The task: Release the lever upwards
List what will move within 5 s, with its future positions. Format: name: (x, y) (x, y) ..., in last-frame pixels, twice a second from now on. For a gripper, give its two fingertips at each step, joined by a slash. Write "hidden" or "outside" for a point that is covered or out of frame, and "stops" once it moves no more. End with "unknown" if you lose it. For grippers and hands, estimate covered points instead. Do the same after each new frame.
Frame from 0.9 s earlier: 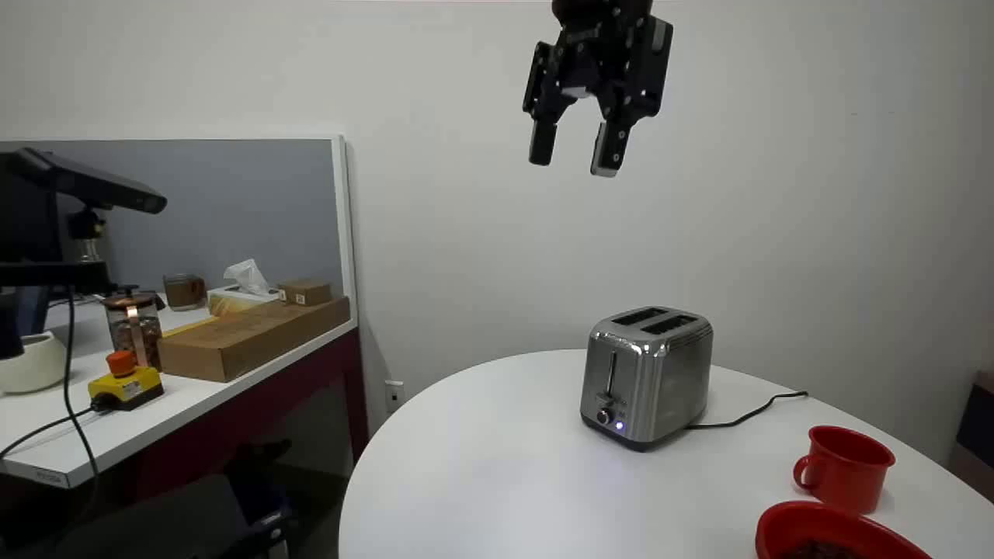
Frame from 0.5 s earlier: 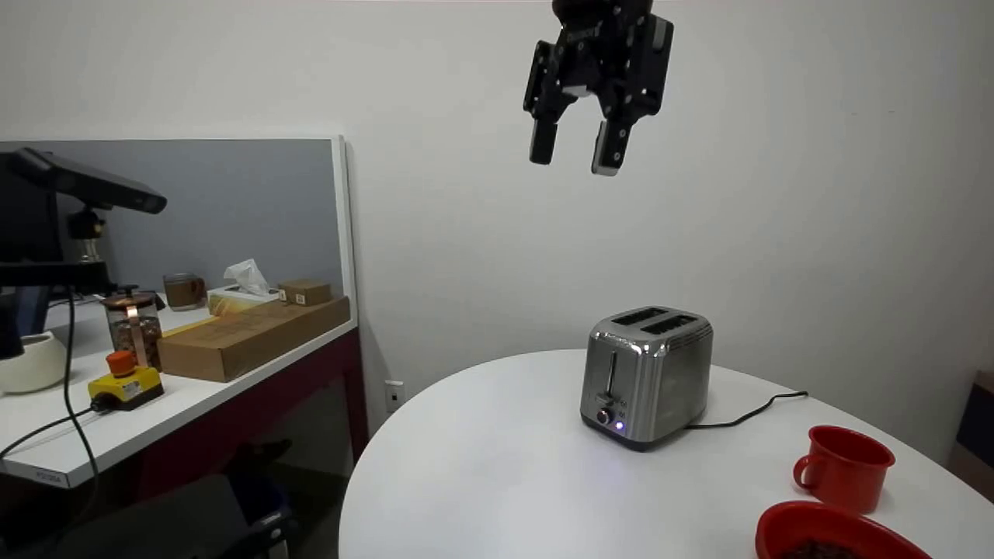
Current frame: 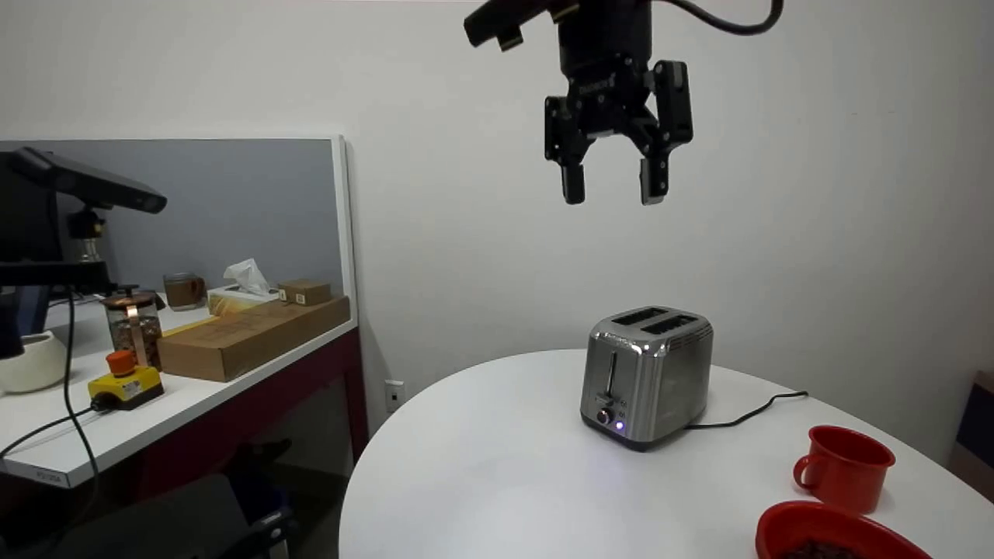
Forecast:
toaster lever: (604, 398) (604, 398) hidden hidden hidden hidden hidden hidden hidden hidden (606, 365)
gripper: (653, 205)/(581, 206) (652, 294)/(585, 294) (671, 371)/(605, 364) (667, 407)/(610, 395) (659, 433)/(607, 420) (658, 446)/(608, 432) (665, 449)/(615, 438) (669, 439)/(619, 429) (640, 466)/(593, 449) (593, 461)/(550, 436) (573, 399)/(527, 375)

